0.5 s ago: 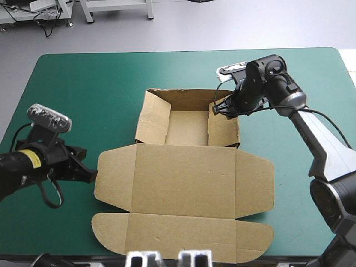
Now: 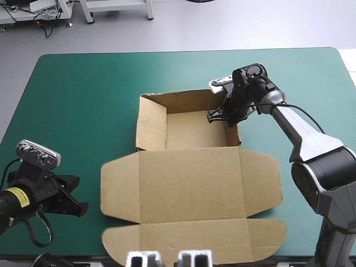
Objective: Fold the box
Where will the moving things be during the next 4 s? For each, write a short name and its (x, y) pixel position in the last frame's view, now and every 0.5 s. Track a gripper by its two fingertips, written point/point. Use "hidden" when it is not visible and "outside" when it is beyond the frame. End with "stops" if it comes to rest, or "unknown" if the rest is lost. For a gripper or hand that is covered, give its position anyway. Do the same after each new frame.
brown cardboard box: (191, 171) (228, 164) (265, 158) (302, 151) stops
left gripper: (87, 206)/(79, 179) (87, 206)/(79, 179) (87, 206)/(79, 179) (87, 206)/(79, 179) (86, 204)/(76, 175) (84, 203)/(74, 172) (85, 237)/(79, 203) (92, 264)/(92, 225) (92, 264)/(92, 224)
right gripper: (209, 118)/(222, 108) (253, 112)/(266, 103) (297, 105)/(310, 99) (341, 99)/(354, 94) (336, 85)/(348, 81) (330, 72)/(342, 70) (287, 133)/(300, 118) (285, 199)/(300, 169) (280, 229)/(297, 197)

